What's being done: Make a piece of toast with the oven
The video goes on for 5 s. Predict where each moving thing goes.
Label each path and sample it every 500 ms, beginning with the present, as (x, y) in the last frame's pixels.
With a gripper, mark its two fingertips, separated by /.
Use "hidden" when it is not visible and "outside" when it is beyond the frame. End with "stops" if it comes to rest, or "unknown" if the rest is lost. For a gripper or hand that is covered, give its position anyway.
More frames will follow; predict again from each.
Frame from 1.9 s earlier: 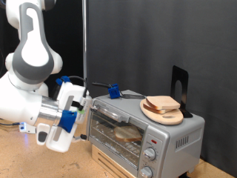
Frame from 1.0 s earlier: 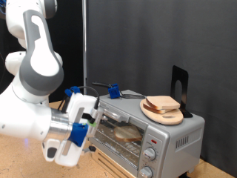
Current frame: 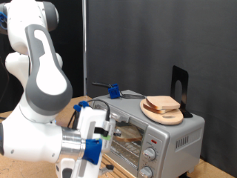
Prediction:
gripper: (112, 165)/(119, 137) (119, 177)/(126, 147) outside/(128, 154) outside/(130, 168) outside/(136, 169) outside/(143, 167) outside/(147, 166) outside/(146, 167) (144, 175)/(145, 168) (144, 175)/(145, 168) (144, 177)/(144, 170)

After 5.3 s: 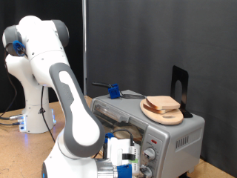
gripper: (144, 177)/(144, 171) (141, 175)/(142, 169) outside/(142, 161) outside/(144, 161) outside/(145, 162) outside/(146, 168) (144, 175)/(144, 172) stops

